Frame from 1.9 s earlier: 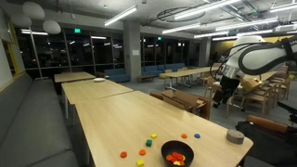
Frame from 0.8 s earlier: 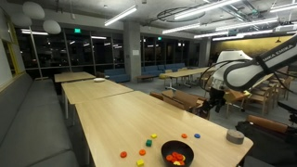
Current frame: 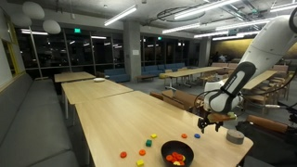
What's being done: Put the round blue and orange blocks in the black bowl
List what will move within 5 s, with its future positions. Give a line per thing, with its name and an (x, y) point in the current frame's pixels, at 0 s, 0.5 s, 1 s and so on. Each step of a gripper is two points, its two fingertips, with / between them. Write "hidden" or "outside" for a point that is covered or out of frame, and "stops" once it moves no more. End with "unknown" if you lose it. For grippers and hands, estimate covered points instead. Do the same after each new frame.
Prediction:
round blue block: (197, 136) (197, 136) (197, 136) (197, 136) (197, 136) (197, 136) (197, 136) (191, 134) (184, 134) (179, 141) (177, 148)
gripper: (216, 131)/(203, 133) (205, 137)/(193, 138) (201, 134)/(189, 134) (201, 134)/(189, 134) (202, 136)/(190, 136) (201, 136)/(192, 136) (200, 136)/(194, 136) (196, 135)/(191, 135) (184, 132)/(179, 132) (177, 138)/(171, 140) (179, 147)/(173, 149)

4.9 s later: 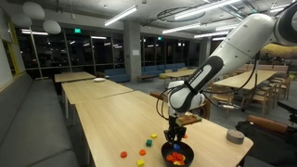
round blue block: (177, 147) (178, 159) stops
gripper: (178, 146)/(173, 148) (183, 148)/(173, 152) (183, 143)/(171, 147) (187, 130)/(175, 132) (195, 130)/(184, 132) (195, 135)/(184, 137) (193, 134)/(182, 136) stops

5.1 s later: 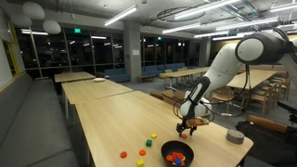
round orange block: (184, 136) (186, 136) (182, 135) (177, 133) (175, 140) (176, 150) (176, 160) (174, 162) stops
gripper: (190, 135)/(181, 136) (188, 134)/(183, 135) (187, 133)/(183, 134) (179, 131)/(175, 132) (173, 136)/(169, 138) (175, 145)/(170, 148) (179, 149)/(172, 153) (181, 143)/(170, 150) (182, 124)/(172, 132) (197, 107)/(188, 114) (210, 102)/(202, 107)

